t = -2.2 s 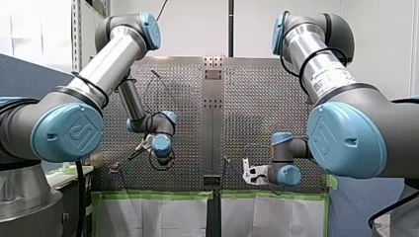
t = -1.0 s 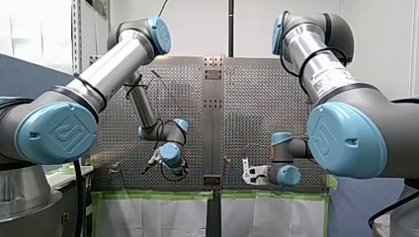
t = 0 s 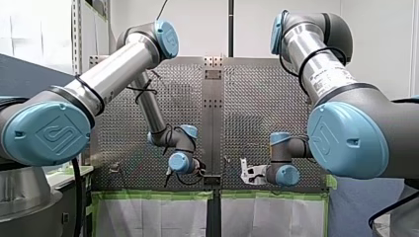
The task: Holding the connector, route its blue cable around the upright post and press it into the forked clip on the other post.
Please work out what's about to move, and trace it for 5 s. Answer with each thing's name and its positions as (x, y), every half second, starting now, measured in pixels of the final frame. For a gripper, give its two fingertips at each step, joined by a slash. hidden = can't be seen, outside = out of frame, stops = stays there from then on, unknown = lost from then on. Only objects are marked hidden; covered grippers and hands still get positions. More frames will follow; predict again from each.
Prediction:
left gripper: (197, 170)/(202, 168) (200, 170)/(205, 169) (203, 171)/(208, 170) (205, 174)/(209, 173) (206, 176)/(211, 175) (207, 175)/(211, 174) (207, 175)/(211, 174) (208, 175)/(213, 174) (211, 173)/(216, 172) (216, 170)/(221, 169) (221, 167)/(225, 166)
right gripper: (261, 168)/(261, 172) (260, 168)/(260, 172) (259, 168)/(259, 172) (260, 167)/(260, 171) (260, 167)/(260, 171) (260, 167)/(260, 171) (260, 167)/(260, 171) (263, 166)/(263, 170) (266, 166)/(266, 170) (267, 164)/(267, 168) (269, 162)/(269, 166)

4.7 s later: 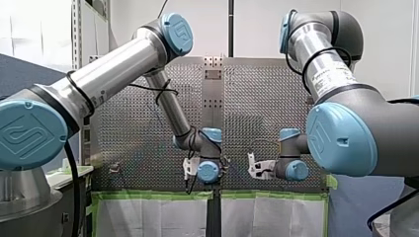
right gripper: (267, 164)/(267, 168) (270, 162)/(270, 166) (271, 161)/(271, 165) (273, 160)/(273, 164) (274, 159)/(274, 163) (275, 159)/(275, 162) (275, 158)/(275, 162) (275, 158)/(275, 162) (276, 157)/(276, 161) (274, 160)/(274, 164) (273, 165)/(273, 169)

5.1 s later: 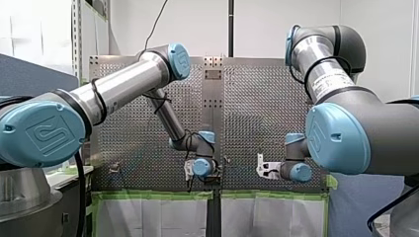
left gripper: (215, 166)/(219, 166) (217, 161)/(221, 160) (218, 160)/(222, 160) (219, 161)/(223, 161) (220, 163)/(224, 162) (222, 163)/(226, 162) (222, 163)/(226, 162) (223, 163)/(227, 162) (225, 163)/(229, 163) (225, 164)/(229, 163) (223, 160)/(227, 159)

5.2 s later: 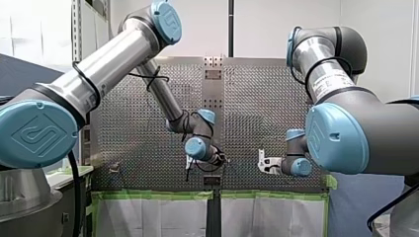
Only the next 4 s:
left gripper: (221, 158)/(225, 157) (215, 149)/(219, 148) (209, 140)/(213, 139) (202, 135)/(206, 135) (194, 130)/(198, 130) (186, 122)/(190, 122) (180, 127)/(184, 126) (179, 129)/(183, 129) (179, 130)/(183, 130)

